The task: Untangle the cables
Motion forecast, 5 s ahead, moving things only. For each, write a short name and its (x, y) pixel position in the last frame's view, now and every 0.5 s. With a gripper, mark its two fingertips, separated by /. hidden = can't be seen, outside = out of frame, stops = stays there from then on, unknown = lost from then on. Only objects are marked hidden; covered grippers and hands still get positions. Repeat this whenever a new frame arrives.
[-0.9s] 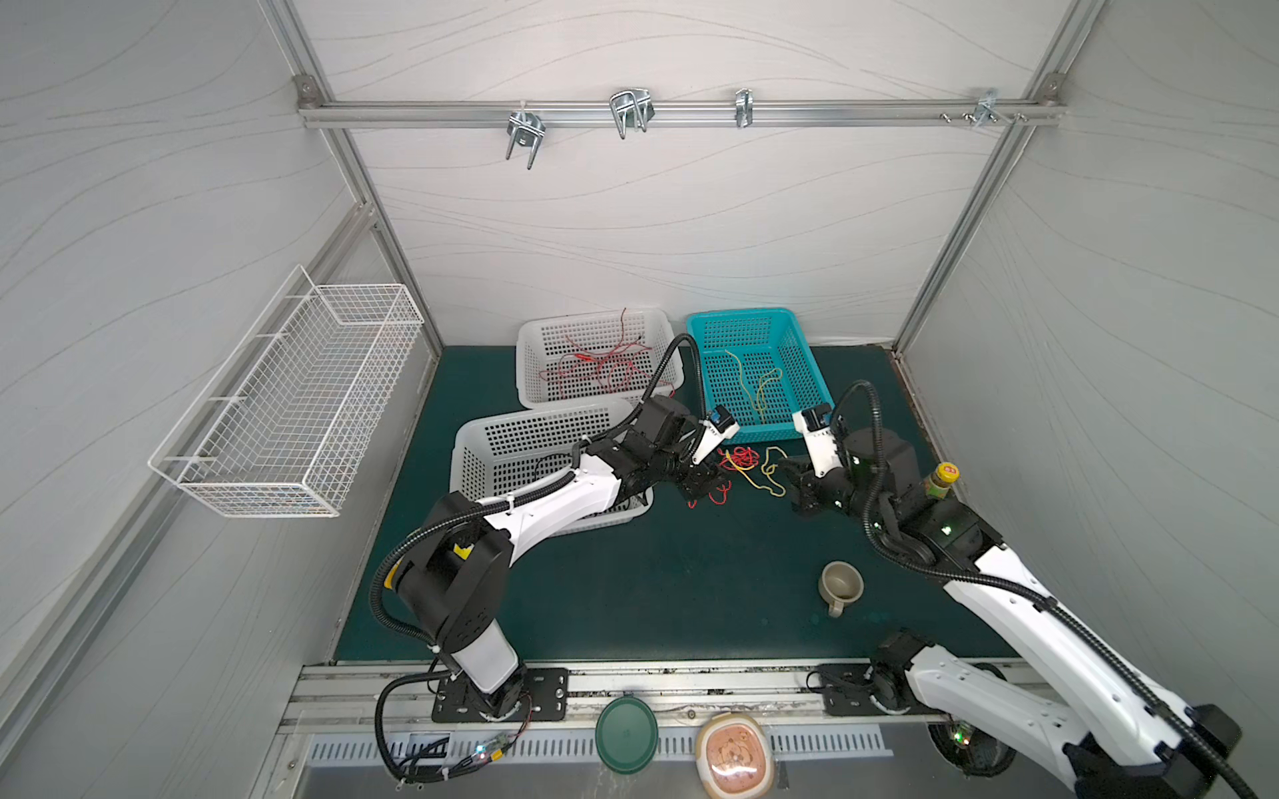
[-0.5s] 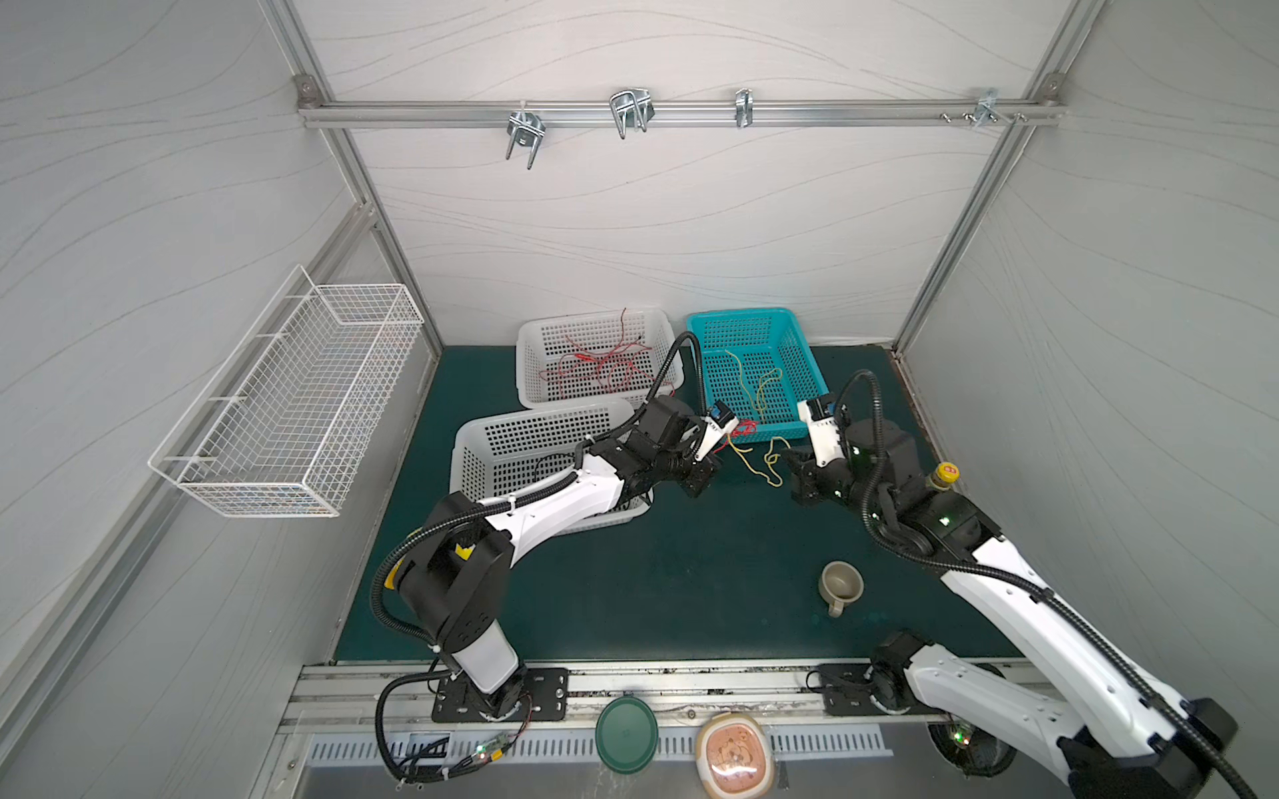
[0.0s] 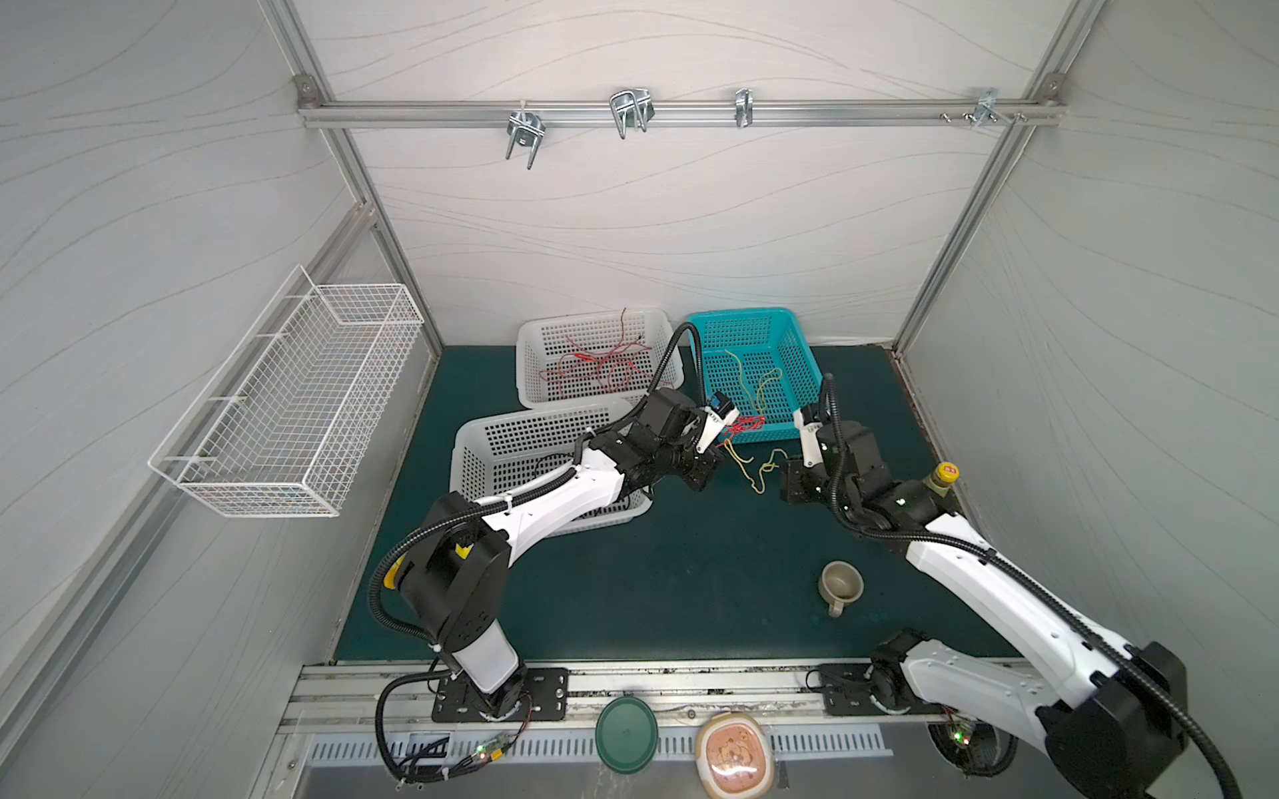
red cable: (737, 433) (737, 429) (740, 433) (730, 430) (694, 405) (660, 381) (673, 396) (675, 401) (669, 396) (659, 384) (642, 365)
yellow cable: (755, 465) (749, 457) (739, 455) (745, 456) (763, 454) (781, 453) (753, 404) stops
left gripper: (719, 457)/(713, 465) (721, 455)/(715, 463) (725, 458)/(719, 466) (720, 451)/(715, 459) (694, 423)/(690, 431) (660, 402)/(656, 410) (671, 415)/(669, 423) (674, 421)/(672, 429) (668, 416)/(665, 424) (659, 400)/(653, 410) (643, 372)/(633, 386)
right gripper: (781, 465)/(781, 491) (769, 451)/(771, 477) (753, 444)/(755, 464) (762, 448)/(763, 459) (800, 455)/(798, 465) (821, 453)/(819, 463) (788, 407)/(786, 416) (762, 391)/(760, 404) (749, 390)/(747, 411) (739, 394)/(739, 421) (748, 416)/(748, 445)

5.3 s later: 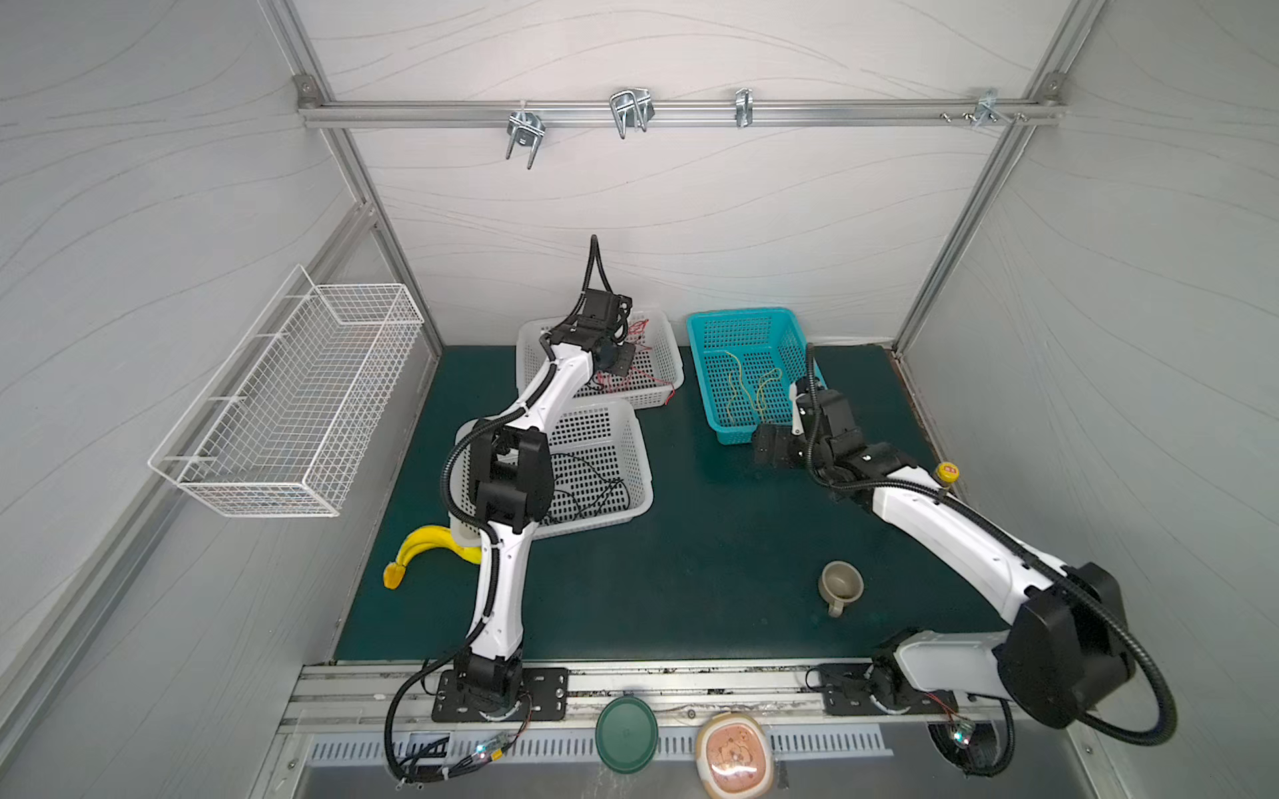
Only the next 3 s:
left gripper: (633, 356)/(621, 372) (635, 366)/(624, 385) (639, 393)/(633, 416) (604, 441)/(600, 471) (578, 442)/(578, 470) (561, 457)/(562, 485) (552, 465)/(554, 493)
right gripper: (753, 429)/(753, 459) (750, 431)/(750, 461) (767, 442)/(767, 472) (816, 471)/(816, 501) (803, 470)/(803, 499) (805, 457)/(805, 486) (805, 449)/(805, 479)

